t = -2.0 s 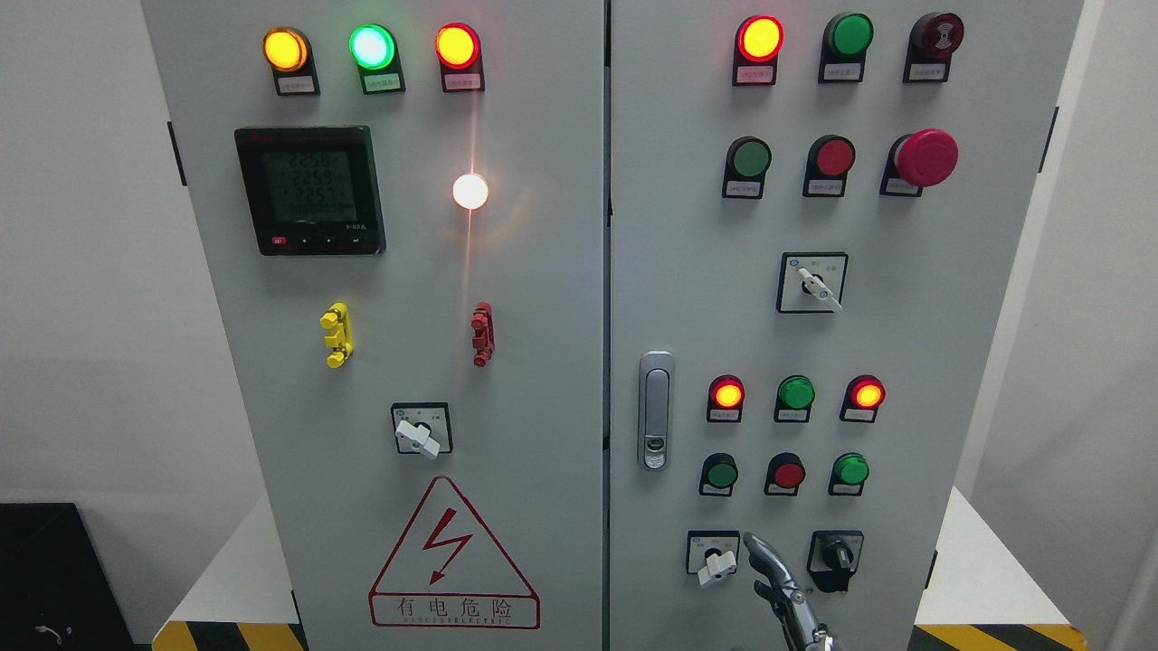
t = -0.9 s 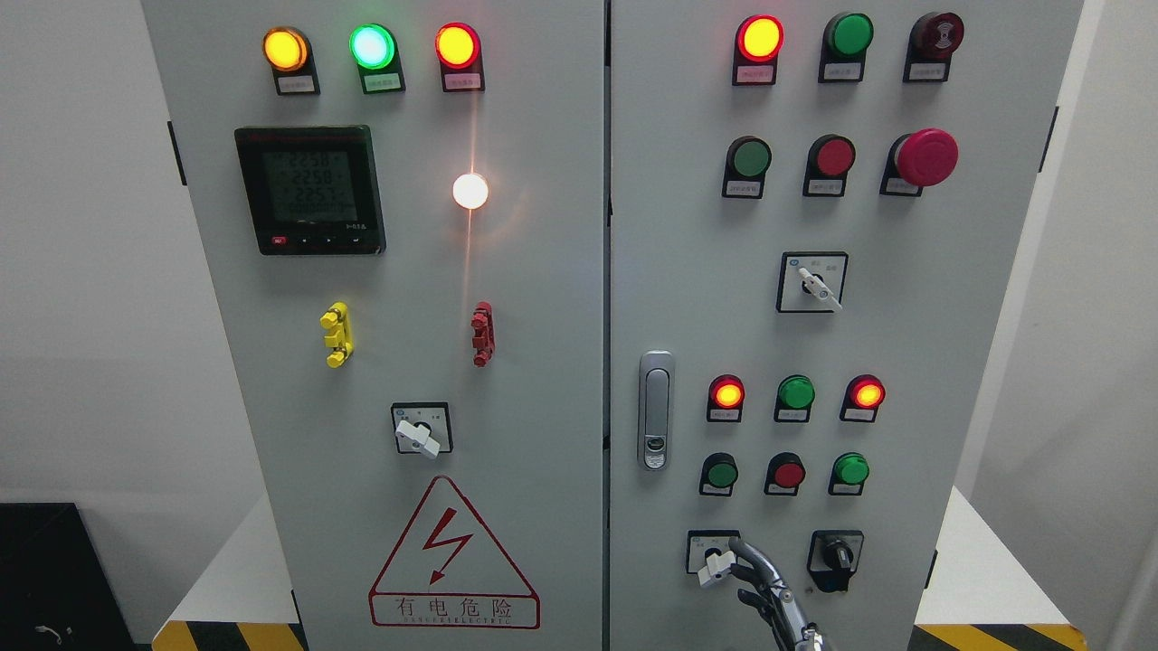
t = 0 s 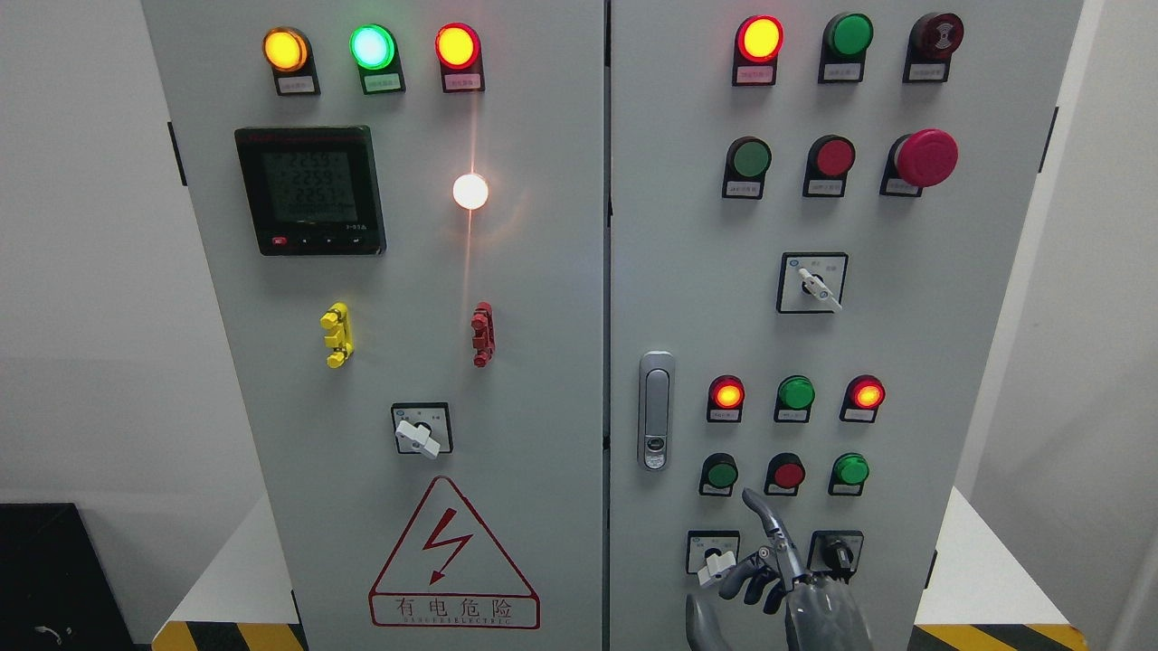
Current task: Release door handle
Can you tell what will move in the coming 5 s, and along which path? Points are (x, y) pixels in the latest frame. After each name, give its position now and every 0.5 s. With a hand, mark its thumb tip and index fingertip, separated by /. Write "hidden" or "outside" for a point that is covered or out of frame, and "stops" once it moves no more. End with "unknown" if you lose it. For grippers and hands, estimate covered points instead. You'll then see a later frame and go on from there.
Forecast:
robot hand: (693, 595)/(747, 492) (662, 581)/(713, 474) (641, 568)/(682, 463) (628, 557)/(662, 454) (619, 548)/(651, 447) stops

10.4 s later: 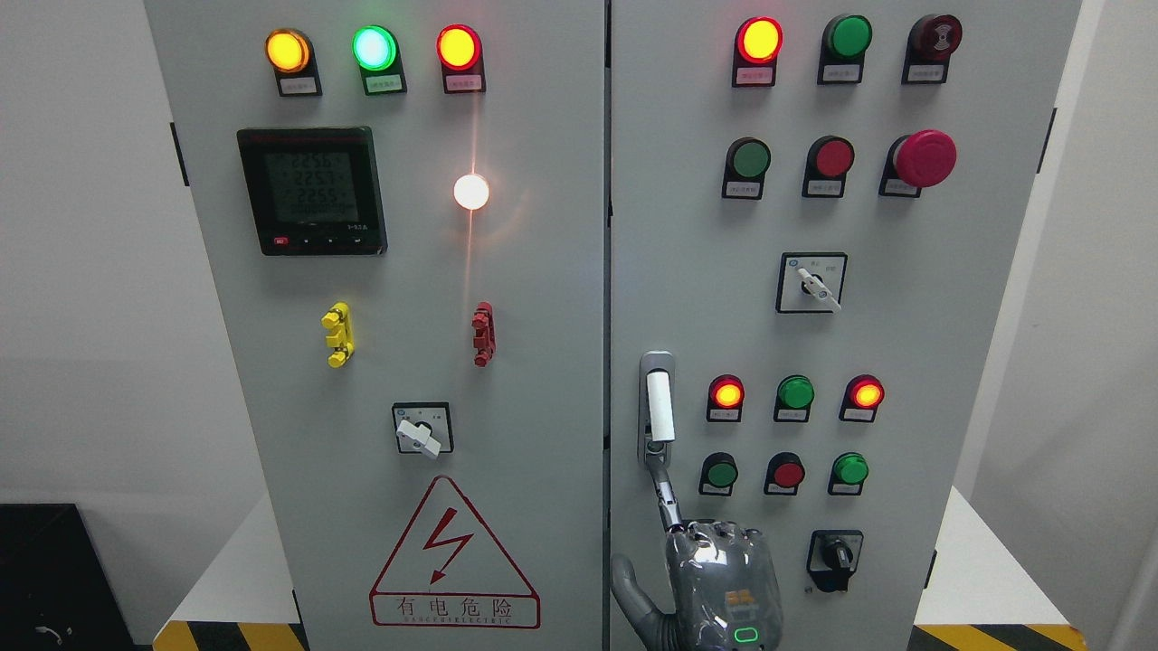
robot hand: (619, 559)/(651, 450) (619, 555)/(651, 450) (621, 550)/(651, 458) (622, 545)/(653, 477) (624, 539)/(653, 489) (624, 534)/(659, 496) (623, 529)/(669, 503) (623, 525)/(678, 511) (624, 505)/(685, 501) (626, 476)/(690, 478) (626, 458)/(691, 464)

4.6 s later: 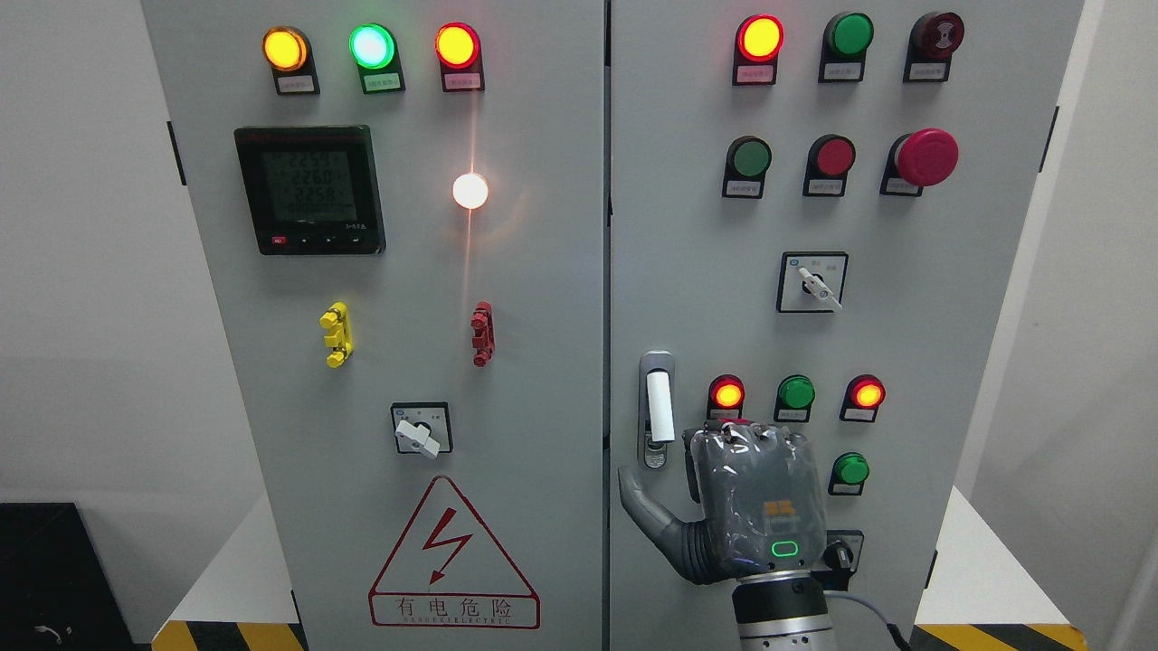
robot hand: (626, 470)/(691, 474) (626, 455)/(691, 462) (630, 447)/(693, 456) (631, 443)/(693, 452) (639, 436)/(695, 448) (641, 435)/(695, 448) stops

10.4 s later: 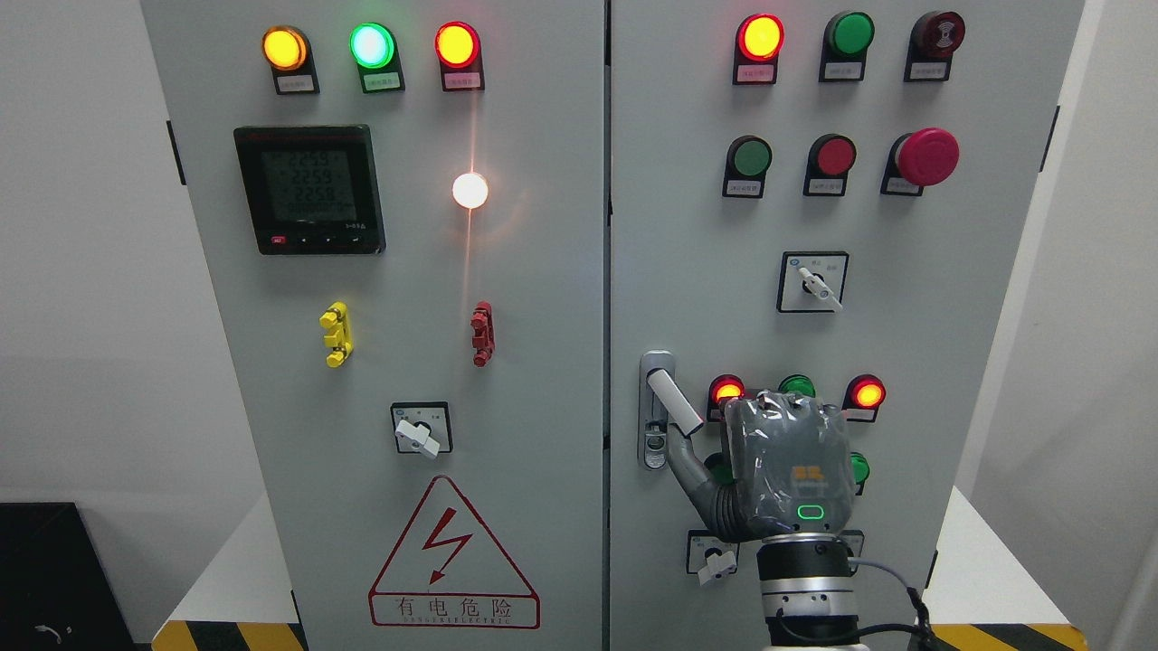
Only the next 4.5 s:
robot hand: (673, 427)/(726, 443) (678, 423)/(729, 441) (681, 421)/(732, 440) (684, 420)/(735, 439) (686, 418)/(736, 438) (689, 416)/(740, 436) stops

